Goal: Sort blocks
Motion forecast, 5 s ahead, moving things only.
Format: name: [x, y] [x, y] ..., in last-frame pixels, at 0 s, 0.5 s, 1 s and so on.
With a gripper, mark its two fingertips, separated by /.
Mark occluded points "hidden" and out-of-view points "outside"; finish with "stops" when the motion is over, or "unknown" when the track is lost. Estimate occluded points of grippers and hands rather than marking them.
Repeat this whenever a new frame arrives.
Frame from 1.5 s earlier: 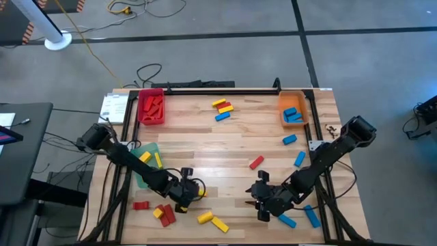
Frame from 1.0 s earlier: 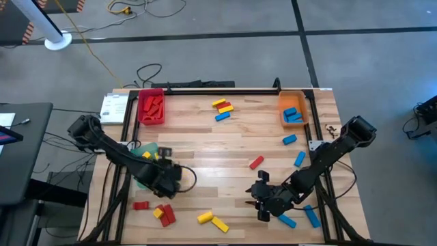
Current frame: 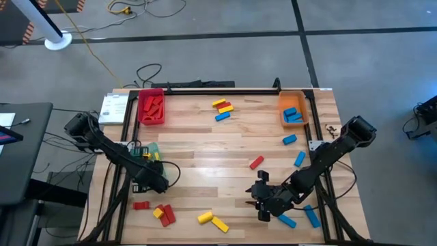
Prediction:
long blue block: [287, 221] [287, 221] [287, 221] [287, 221] hidden hidden hidden [285, 220] hidden hidden [258, 136]
robot's left gripper: [138, 163]/[138, 172] [146, 166]/[145, 176] [182, 179]/[180, 190] [203, 191]/[199, 202] [209, 190]/[205, 202] [207, 190]/[203, 202] [207, 192]/[202, 203] stops
robot's right gripper: [245, 202]/[246, 192] [245, 202]/[246, 192] [250, 208]/[250, 198] [265, 215]/[267, 205] [280, 216]/[283, 207] [283, 218]/[287, 210] [283, 220]/[287, 213] [282, 222]/[286, 216] [282, 216]/[284, 212] [267, 194]/[268, 190] [256, 142]/[258, 139]

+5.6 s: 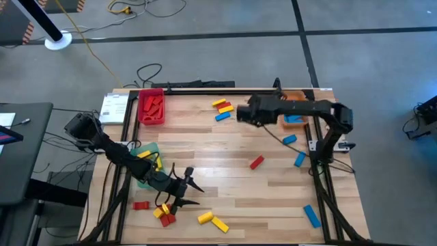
robot's left gripper: [204, 193]/[200, 204] [203, 192]/[199, 203] [203, 192]/[199, 203] [203, 192]/[199, 203] [203, 192]/[199, 203] [202, 192]/[199, 203] [201, 194]/[197, 205] [185, 207]/[179, 216] [174, 208]/[169, 218] [175, 215]/[169, 225] [175, 216]/[170, 226]
robot's right gripper: [269, 105]/[272, 102] [278, 88]/[282, 85] [288, 100]/[291, 98] [289, 105]/[292, 103] [288, 106]/[292, 105] [287, 109]/[294, 106] [283, 111]/[292, 107] [276, 117]/[284, 111] [269, 127]/[276, 119] [259, 144]/[265, 135] [249, 161]/[252, 150]

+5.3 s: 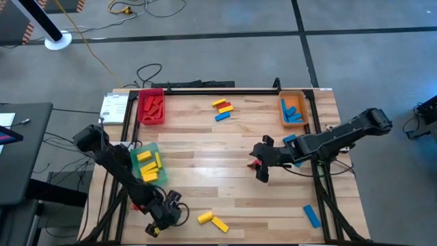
robot's left gripper: [175, 215]/[169, 225] [180, 206]/[176, 216] [179, 199]/[176, 208] [182, 200]/[180, 205] [188, 174]/[186, 178] [180, 141]/[180, 146] [158, 106]/[160, 111] [150, 103]/[152, 107] [152, 100]/[155, 103] [152, 99]/[156, 103] [155, 101]/[161, 107]
robot's right gripper: [248, 166]/[250, 155] [247, 169]/[249, 158] [245, 172]/[246, 160] [245, 177]/[245, 165] [245, 178]/[246, 166] [253, 174]/[254, 162] [256, 171]/[258, 160] [257, 181]/[258, 169] [253, 188]/[253, 175] [241, 201]/[241, 188] [232, 212]/[230, 200]

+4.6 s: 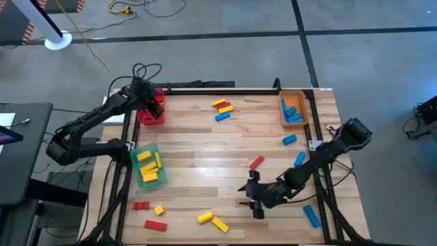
robot's left gripper: [151, 99]/[157, 104] [158, 102]/[164, 108] [171, 114]/[175, 121] [182, 132]/[184, 140] [185, 154]/[184, 163] [181, 174]/[178, 183] [173, 188]/[170, 197] [167, 195]/[164, 205] [170, 192]/[166, 202] [171, 189]/[168, 200] [172, 188]/[169, 199]
robot's right gripper: [239, 203]/[238, 191] [230, 213]/[229, 201] [218, 220]/[216, 208] [215, 220]/[213, 207] [215, 220]/[213, 208] [230, 210]/[229, 198] [245, 196]/[245, 184] [253, 185]/[253, 173] [256, 173]/[256, 162] [260, 165]/[260, 154] [259, 164]/[259, 154]

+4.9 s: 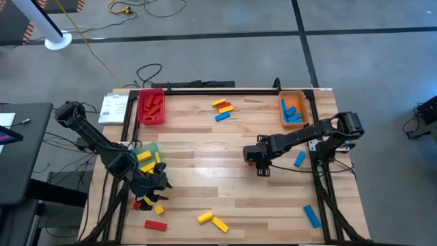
red block: [255, 162] hidden hidden hidden [247, 166] stops
short blue block: hidden hidden hidden [290, 139] hidden hidden hidden [296, 139] stops
robot's left gripper: [172, 188]/[169, 199] [178, 182]/[175, 193] [184, 171]/[183, 182] [192, 160]/[192, 171] [199, 173]/[198, 183] [201, 173]/[200, 184] [201, 172]/[200, 182] stops
robot's right gripper: [258, 164]/[259, 153] [256, 164]/[257, 158] [252, 167]/[252, 163] [240, 172]/[240, 168] [254, 166]/[256, 154] [253, 169]/[254, 157] [271, 156]/[274, 144] [284, 149]/[287, 138] [290, 147]/[293, 136] [290, 143]/[293, 132] [297, 144]/[301, 133]

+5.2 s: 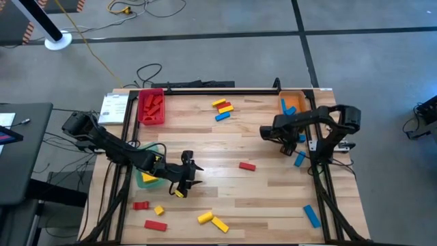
short blue block: [299, 139] [298, 141] [296, 144] hidden [226, 161] [218, 160] stops
robot's left gripper: [204, 171]/[202, 181] [204, 171]/[202, 181] [204, 171]/[203, 182] [211, 171]/[209, 182] [216, 159]/[216, 171] [219, 154]/[219, 166] [221, 156]/[221, 166] stops
robot's right gripper: [297, 143]/[302, 133] [295, 146]/[298, 139] [283, 151]/[285, 146] [249, 157]/[249, 152] [228, 165]/[227, 159] [219, 165]/[219, 158] [219, 164]/[219, 157] [221, 164]/[221, 156] [226, 163]/[226, 150] [221, 162]/[221, 149] [221, 158]/[221, 152]

